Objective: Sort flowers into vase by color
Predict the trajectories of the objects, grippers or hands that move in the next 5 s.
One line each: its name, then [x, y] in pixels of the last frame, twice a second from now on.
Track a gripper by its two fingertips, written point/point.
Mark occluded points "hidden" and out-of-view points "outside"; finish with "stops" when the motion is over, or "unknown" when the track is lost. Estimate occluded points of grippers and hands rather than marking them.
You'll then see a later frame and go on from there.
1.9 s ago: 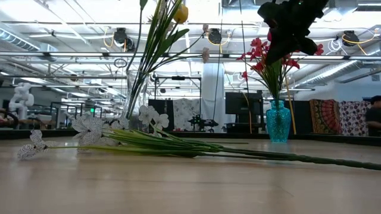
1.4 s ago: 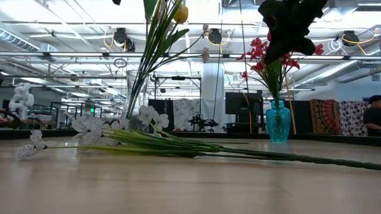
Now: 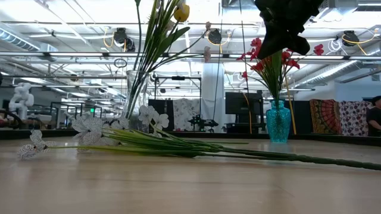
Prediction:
yellow tulip: [139, 13] [137, 15] [139, 13] [139, 13] [136, 28] [135, 48] [134, 52] [129, 40] [133, 48] [135, 63] [138, 71]
robot's left gripper: outside outside outside outside outside [141, 16]/[141, 16] [138, 25]/[138, 22] [132, 16]/[133, 10] [136, 19]/[136, 9] [130, 34]/[127, 20] [102, 40]/[101, 25]
robot's right gripper: [259, 58]/[259, 58] [259, 58]/[259, 58] [259, 58]/[259, 58] [259, 58]/[259, 58] [259, 58]/[259, 58] [259, 58]/[259, 58] [256, 56]/[256, 56] [258, 58]/[258, 58] [263, 58]/[263, 58] [266, 54]/[266, 54] [271, 53]/[271, 53]

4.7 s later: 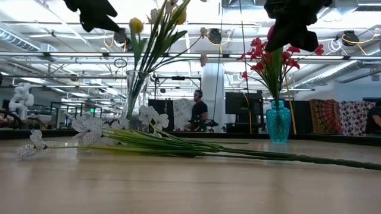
robot's left gripper: [120, 31]/[116, 18] [99, 40]/[98, 26] [94, 42]/[92, 32] [81, 50]/[76, 40] [81, 50]/[75, 40] [76, 48]/[70, 36] [79, 34]/[68, 14] [80, 25]/outside outside outside outside
robot's right gripper: [267, 51]/[267, 51] [280, 66]/[280, 66] [270, 103]/[270, 103] [235, 94]/[236, 95] [215, 110]/[221, 112] [223, 158]/[235, 152] [247, 174]/[249, 173] [341, 5]/[341, 6] outside outside outside

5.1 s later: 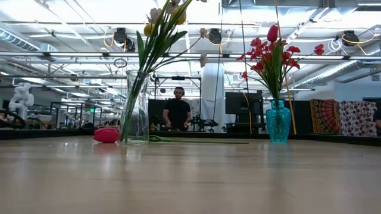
white flower bunch: hidden [125, 2] [132, 4] [144, 18] [150, 27] [149, 32] [150, 35] [149, 41] [148, 44] [146, 46] [145, 47]
robot's left gripper: outside outside outside [150, 18]/[150, 18] [153, 42]/[153, 41] [151, 47]/[152, 46] [153, 56]/[154, 55] [153, 65]/[154, 64] [153, 66]/[155, 63] [151, 58]/[156, 51] [136, 46]/[140, 38]
robot's right gripper: outside outside outside [288, 62]/[288, 62] [271, 81]/[271, 81] [266, 81]/[266, 81] [262, 76]/[262, 76] stops

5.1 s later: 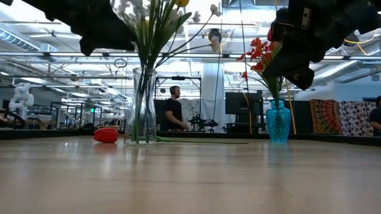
red tulip: [158, 139] [158, 139] [158, 139] [160, 138] [164, 138] [187, 138] [236, 138] [244, 140] [244, 140] [246, 138] [259, 115]
robot's left gripper: [134, 47]/[136, 38] [111, 56]/[111, 46] [108, 60]/[109, 52] [108, 60]/[109, 51] [110, 58]/[111, 50] [110, 58]/[111, 49] [110, 58]/[111, 49] [110, 58]/[111, 49] [110, 58]/[112, 49] [111, 57]/[113, 48] [115, 60]/[118, 52]
robot's right gripper: [263, 76]/[263, 76] [253, 94]/[253, 94] [228, 130]/[228, 130] [228, 142]/[228, 141] [229, 142]/[228, 141] [247, 153]/[248, 153] [299, 134]/[300, 134] [268, 122]/[272, 125] [239, 131]/[244, 133] [245, 149]/[248, 149] [261, 120]/[261, 120]

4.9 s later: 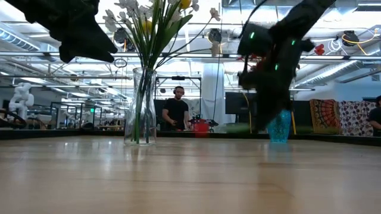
red tulip: [254, 128] [279, 61] [290, 43] [287, 23] [289, 15] [291, 24] [285, 44] [276, 67] [278, 55] [276, 61] [273, 69]
robot's left gripper: [113, 58]/[115, 50] [115, 60]/[115, 54] [111, 61]/[109, 57] [114, 58]/[113, 54] [122, 48]/[122, 42] stops
robot's right gripper: [260, 133]/[260, 133] [269, 68]/[269, 68] [286, 52]/[286, 52] [286, 19]/[286, 19] [284, 14]/[284, 14] [288, 36]/[288, 36] [280, 45]/[280, 45] [271, 63]/[271, 63] [274, 47]/[274, 47] [273, 60]/[273, 60] [270, 74]/[270, 74]

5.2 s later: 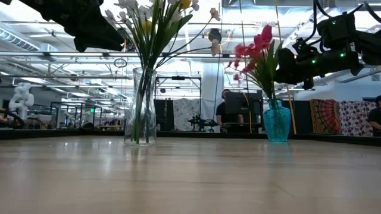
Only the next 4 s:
red tulip: [271, 73] [276, 72] [281, 74] [284, 76] stops
robot's left gripper: [122, 48]/[123, 41] [122, 48]/[123, 41] [122, 48]/[122, 42] [122, 48]/[122, 42] [113, 44]/[111, 36] [109, 36]/[104, 28] [112, 52]/[107, 44] [99, 52]/[93, 44] [97, 56]/[90, 49]
robot's right gripper: [267, 78]/[269, 79] [273, 79]/[276, 81] [282, 74]/[286, 76] [294, 68]/[297, 70] [307, 60]/[308, 63] [296, 34]/[296, 34] [266, 29]/[266, 29] [264, 32]/[264, 32] [263, 48]/[263, 48]

